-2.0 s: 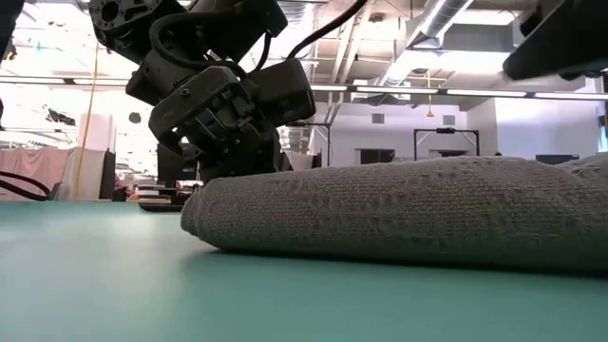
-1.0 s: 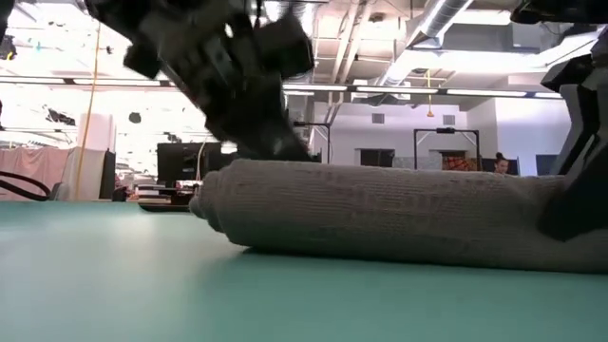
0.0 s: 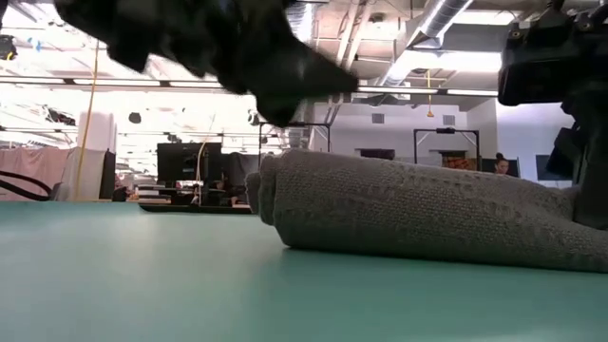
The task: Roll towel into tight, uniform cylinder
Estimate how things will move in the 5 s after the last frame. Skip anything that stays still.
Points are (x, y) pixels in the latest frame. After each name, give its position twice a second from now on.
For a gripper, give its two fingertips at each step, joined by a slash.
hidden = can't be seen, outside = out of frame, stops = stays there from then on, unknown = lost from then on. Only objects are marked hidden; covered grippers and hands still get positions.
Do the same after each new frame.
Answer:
rolled grey towel: (432, 211) (433, 226) (428, 220) (424, 215) (410, 220) (394, 218) (359, 211) (341, 201) (340, 201) (347, 206) (355, 211)
left gripper: (358, 86)/(281, 127) (361, 201)/(313, 209) (343, 209)/(308, 213) (325, 217)/(303, 218) (312, 217)/(292, 219) (300, 172)/(256, 180) (288, 97)/(234, 138) (268, 139)/(242, 147) (283, 146)/(261, 147) (271, 182)/(260, 171) (259, 219)/(259, 195)
right gripper: (585, 226)/(576, 207) (551, 224)/(545, 205) (554, 185)/(525, 176) (556, 146)/(504, 147) (511, 225)/(478, 197) (536, 239)/(509, 208) (525, 218)/(496, 194) (473, 182)/(450, 172) (461, 181)/(450, 171) (459, 196)/(448, 181) (458, 210)/(447, 192)

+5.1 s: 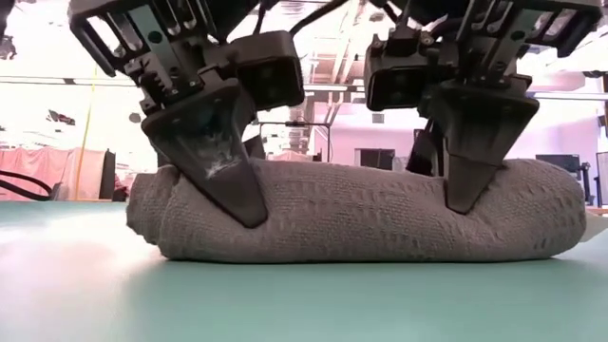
rolled grey towel: (356, 212) (347, 209) (344, 208) (339, 207) (328, 206) (318, 205) (311, 208) (305, 211) (294, 213) (273, 211) (271, 211)
left gripper: (257, 226)/(258, 199) (254, 214)/(242, 202) (254, 207)/(237, 202) (235, 195)/(231, 185) (203, 176)/(221, 158) (171, 157)/(211, 131) (191, 174)/(219, 155) (212, 191)/(227, 179) (222, 207)/(228, 199) (194, 212)/(204, 203) (192, 205)/(205, 196)
right gripper: (458, 213)/(447, 194) (423, 119)/(453, 109) (447, 127)/(443, 115) (462, 171)/(430, 155) (444, 194)/(422, 177) (427, 217)/(414, 199) (416, 177)/(426, 168) (405, 138)/(437, 137) (397, 114)/(433, 117) (393, 157)/(375, 148) (369, 210)/(364, 195)

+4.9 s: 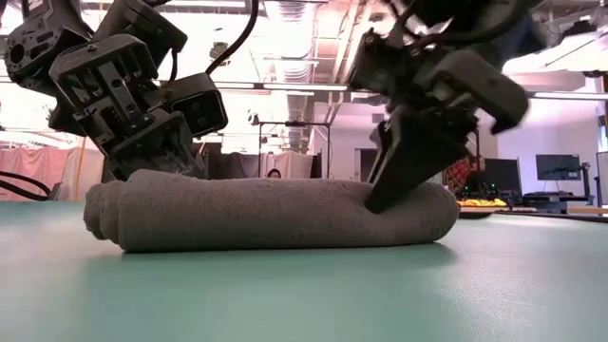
rolled grey towel: (271, 213) (274, 206) (272, 208) (270, 211) (268, 213) (201, 214) (156, 214) (141, 212) (126, 209) (107, 209) (86, 209)
left gripper: (188, 211)/(200, 201) (207, 182)/(224, 173) (199, 191)/(214, 182) (192, 199)/(204, 191) (184, 207)/(194, 199) (138, 208)/(164, 201) (125, 208)/(157, 200) (161, 206)/(184, 198) (197, 205)/(211, 195) (180, 197)/(191, 174) (149, 188)/(160, 147)
right gripper: (371, 211)/(365, 196) (362, 206)/(359, 194) (354, 177)/(371, 168) (345, 148)/(384, 143) (337, 119)/(396, 117) (343, 185)/(366, 177) (339, 211)/(342, 200) (324, 177)/(327, 167) (308, 143)/(313, 134) (343, 113)/(364, 109) (390, 85)/(432, 87)

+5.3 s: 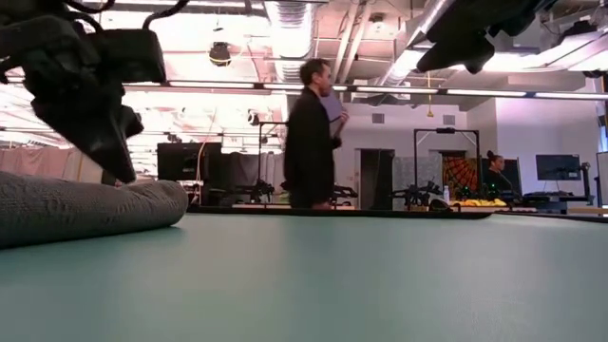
rolled grey towel: (74, 209) (60, 210) (49, 209) (47, 208) stops
left gripper: (131, 182)/(141, 131) (74, 198)/(97, 136) (59, 157)/(67, 105) (105, 112)/(92, 87) (151, 66)/(116, 68) (184, 21)/(135, 49) (161, 31)/(120, 78) (147, 69)/(107, 117) (145, 84)/(105, 126) (147, 87)/(106, 127) (148, 90)/(108, 128)
right gripper: (418, 68)/(473, 73) (421, 58)/(477, 69) (429, 43)/(488, 61) (419, 40)/(478, 57) (408, 37)/(468, 53) (410, 39)/(468, 55) (441, 84)/(490, 112) (462, 111)/(507, 147) (471, 114)/(516, 150) stops

